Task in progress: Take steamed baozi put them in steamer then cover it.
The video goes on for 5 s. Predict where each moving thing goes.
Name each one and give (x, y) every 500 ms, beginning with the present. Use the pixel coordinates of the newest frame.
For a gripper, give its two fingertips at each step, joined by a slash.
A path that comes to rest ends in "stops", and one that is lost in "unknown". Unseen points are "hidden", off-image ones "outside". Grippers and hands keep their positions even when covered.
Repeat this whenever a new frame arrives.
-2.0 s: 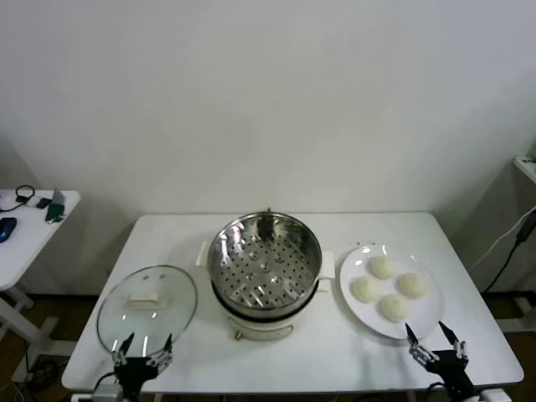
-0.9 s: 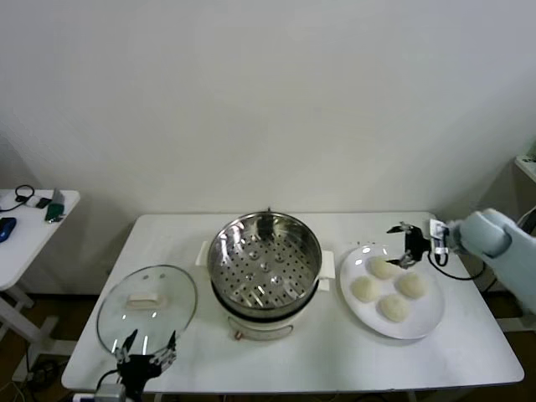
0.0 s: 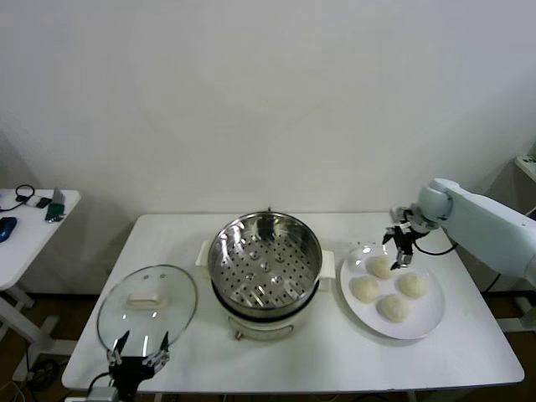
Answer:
white baozi: (382, 267) (382, 267) (382, 267) (373, 247) (343, 225) (297, 234) (269, 240) stops
robot's left gripper: (130, 338)/(168, 338) (129, 340)/(167, 339) (130, 340)/(168, 340) (129, 339)/(167, 338) (130, 334)/(168, 334) (130, 332)/(168, 331) (130, 334)/(168, 334) (130, 334)/(169, 334) (132, 331)/(170, 331) (128, 326)/(167, 325) (124, 332)/(164, 330)
robot's right gripper: (383, 250)/(389, 277) (378, 256)/(384, 282) (379, 259)/(385, 281) (371, 239)/(379, 260) (303, 197)/(324, 217) (259, 233)/(286, 242) (252, 241)/(277, 246) (251, 233)/(281, 242) (316, 206)/(340, 231) (373, 250)/(385, 281) (371, 273)/(379, 303)

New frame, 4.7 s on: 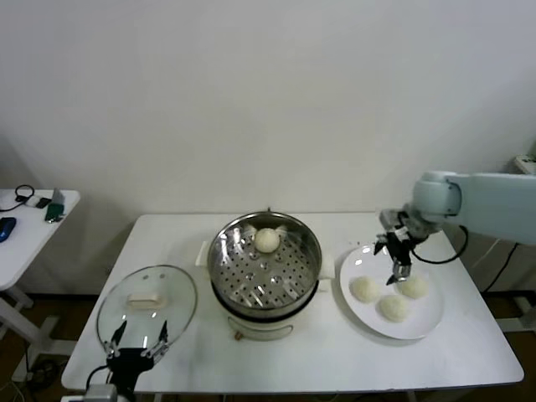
white baozi: (365, 289) (365, 282) (365, 275) (346, 243) (289, 216) (243, 244) (236, 257) stops
robot's right gripper: (375, 265)/(385, 295) (366, 275)/(372, 304) (362, 281)/(366, 301) (350, 214)/(355, 234) (262, 211)/(267, 234) (235, 240)/(240, 262) (231, 245)/(237, 273) (304, 217)/(317, 247) (386, 265)/(399, 298) (394, 290)/(403, 322) (393, 298)/(398, 323)

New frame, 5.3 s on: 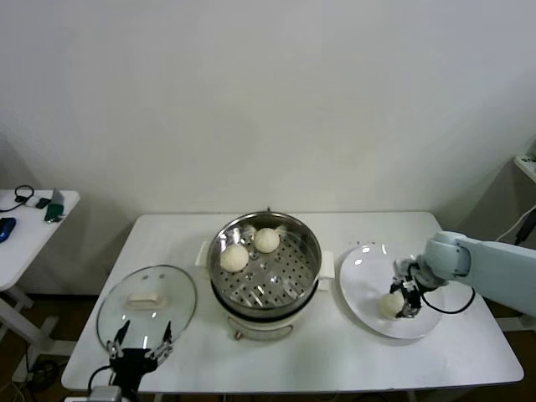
white baozi: (392, 305) (368, 234) (298, 242) (272, 279) (261, 288) stops
white baozi: hidden (412, 285) (412, 285) (412, 285) (412, 285) (412, 285) (412, 285) (412, 285) (412, 284) (388, 262) (350, 225)
robot's right gripper: (390, 293)/(396, 318) (351, 215)/(365, 240) (280, 244)/(308, 258) (252, 279)/(280, 284) (239, 282)/(274, 288) (319, 216)/(348, 237) (407, 240)/(424, 269) (417, 268)/(429, 297) (408, 273)/(417, 301) (406, 271)/(413, 294) (371, 207)/(379, 231)

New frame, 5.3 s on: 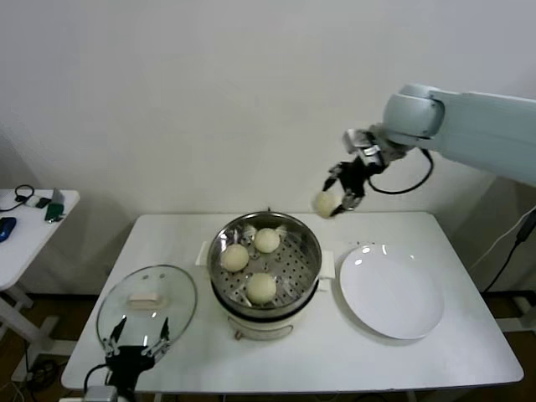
white baozi: (327, 203) (307, 235) (291, 261) stops
robot's left gripper: (127, 324)/(167, 323) (122, 325)/(163, 324) (123, 325)/(164, 323) (124, 323)/(165, 323) (130, 320)/(170, 321) (135, 313)/(174, 315) (129, 302)/(168, 306) (113, 292)/(151, 303) (120, 295)/(142, 309) (130, 298)/(144, 312) (132, 288)/(143, 303)
robot's right gripper: (318, 197)/(326, 223) (287, 238)/(296, 263) (286, 252)/(296, 275) (283, 237)/(295, 266) (270, 161)/(263, 192) (363, 148)/(338, 166) (432, 214)/(402, 221) (436, 290)/(405, 291) (424, 321)/(393, 319) (424, 332)/(393, 329) (428, 338)/(395, 335)

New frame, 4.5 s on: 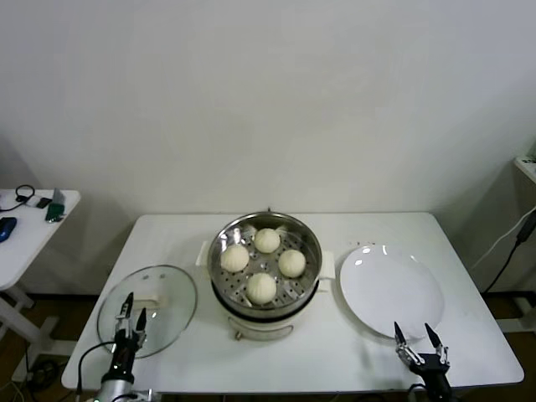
glass lid with white handle: (147, 311) (147, 311) (147, 311) (145, 309) (149, 297) (166, 274) (184, 250) (210, 249) (237, 253) (265, 257) (265, 260)
robot's left gripper: (130, 298)/(144, 312) (132, 288)/(143, 303) (134, 285)/(142, 298) (139, 291)/(140, 294) (132, 277)/(133, 279) (125, 233)/(126, 234) (162, 221)/(163, 223) (216, 224)/(217, 226) (252, 225)/(252, 227) (260, 231)/(260, 233) (260, 236)/(260, 238)
robot's right gripper: (424, 332)/(393, 329) (428, 338)/(395, 335) (425, 342)/(393, 339) (424, 342)/(392, 339) (428, 338)/(395, 337) (431, 334)/(397, 333) (425, 329)/(392, 329) (424, 329)/(391, 329) (431, 330)/(398, 330) stops

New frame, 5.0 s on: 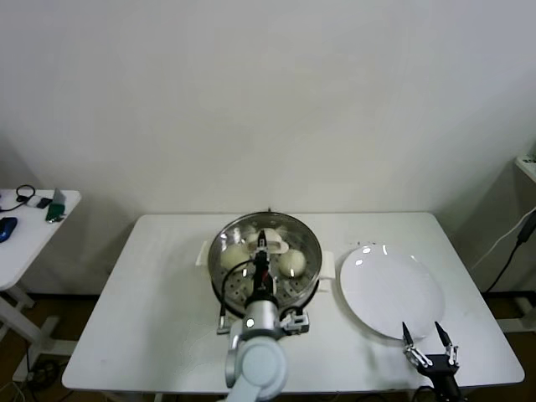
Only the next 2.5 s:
robot's left gripper: (260, 236)/(260, 238) (259, 236)/(260, 238) (256, 233)/(261, 248) (236, 229)/(254, 254) (159, 244)/(194, 261) (123, 286)/(160, 291)
robot's right gripper: (435, 330)/(401, 329) (434, 330)/(401, 329) (433, 329)/(400, 329) (438, 329)/(404, 328) (445, 313)/(410, 312) (443, 310)/(408, 309)

